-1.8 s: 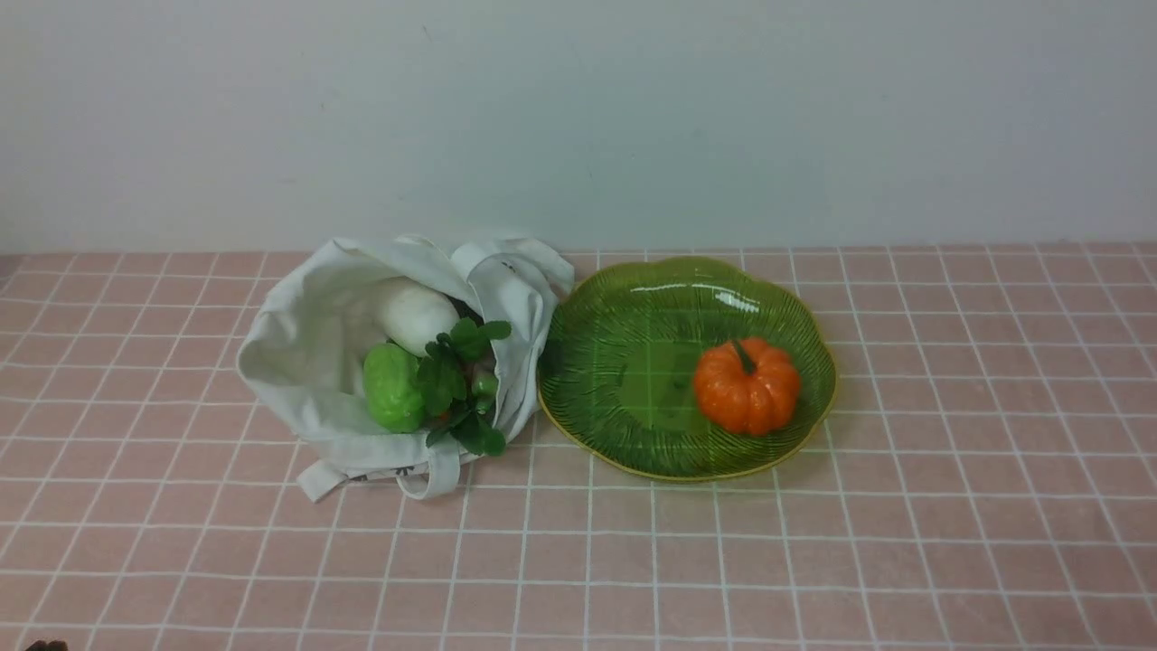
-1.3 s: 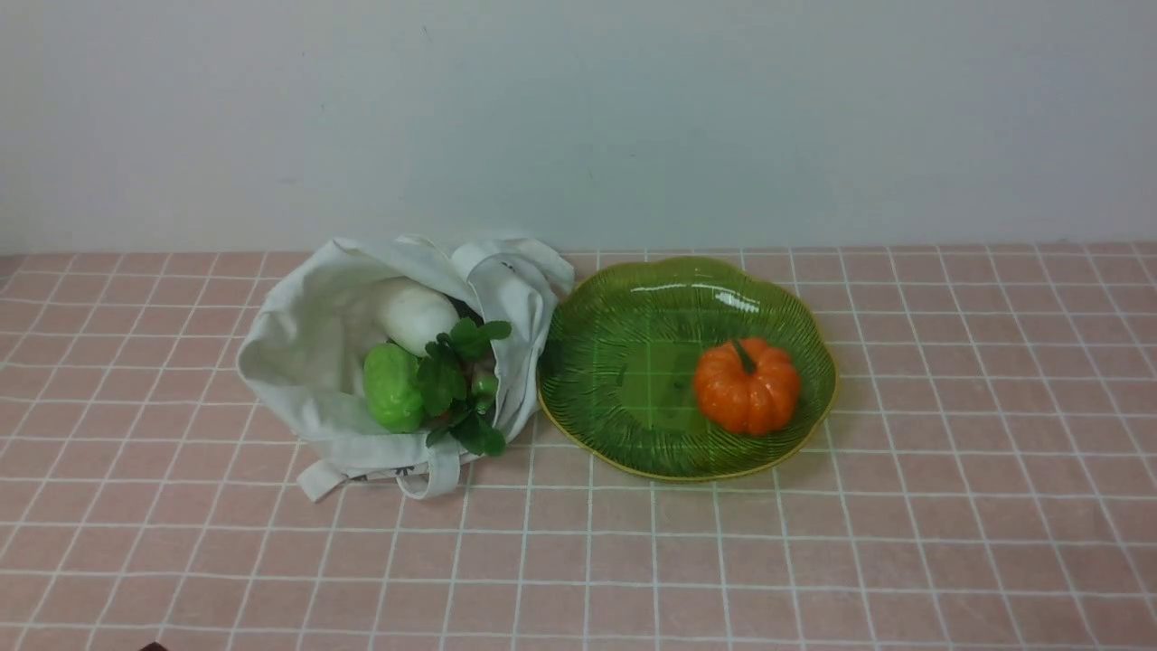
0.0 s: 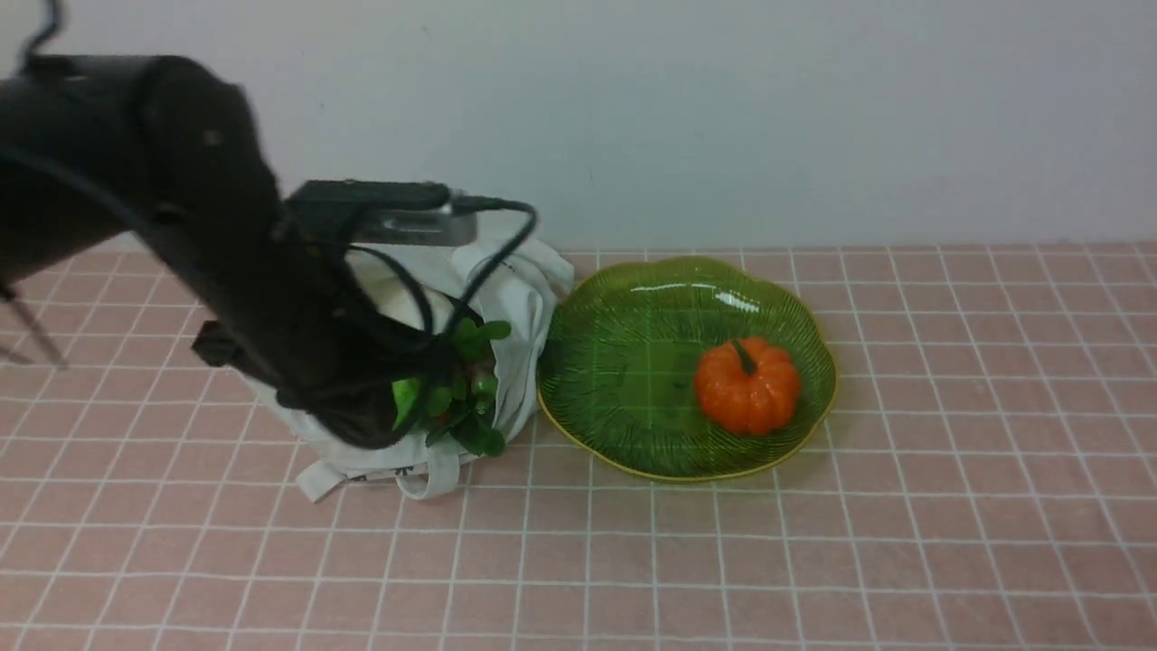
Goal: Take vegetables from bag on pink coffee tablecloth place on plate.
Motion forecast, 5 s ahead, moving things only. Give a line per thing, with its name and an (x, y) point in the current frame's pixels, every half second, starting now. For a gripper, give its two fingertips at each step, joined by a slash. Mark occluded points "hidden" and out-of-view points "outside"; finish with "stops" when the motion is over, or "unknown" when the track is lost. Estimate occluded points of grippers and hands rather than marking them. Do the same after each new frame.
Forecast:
green cucumber: (394, 385) (398, 393) (390, 394) (354, 375) (324, 345) (348, 355) (365, 382) (371, 402) (369, 403) (361, 400) (345, 391)
white radish with leaves: (427, 331) (427, 331) (427, 331) (413, 343) (402, 366) (420, 375) (429, 385) (438, 399) (445, 405) stops
orange carrot: hidden hidden hidden hidden (444, 383) (446, 387) hidden (442, 345) stops
robot's left gripper: (383, 425)/(385, 425) (367, 399)/(383, 401) (369, 422)/(428, 421) (319, 397)/(373, 405) (298, 373)/(358, 384) (329, 325)/(384, 339) (345, 396)/(397, 406) (345, 440)/(419, 447) (312, 383)/(392, 383) (322, 399)/(395, 384) (322, 392)/(378, 388)

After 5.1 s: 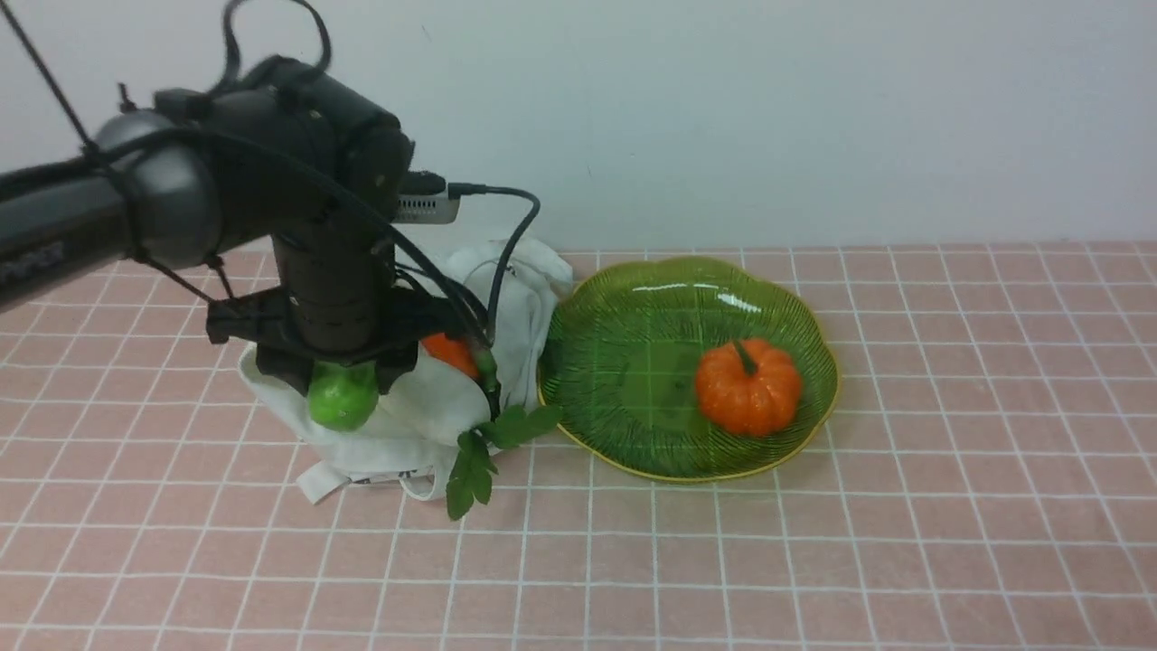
green cucumber: (342, 389) (500, 396) (638, 398) stops
robot's left gripper: (323, 384)/(383, 384) (598, 347)/(649, 348) (614, 372)/(686, 373) (502, 193)/(523, 200) (220, 492)/(220, 492) outside outside (97, 645)/(97, 645) outside stops

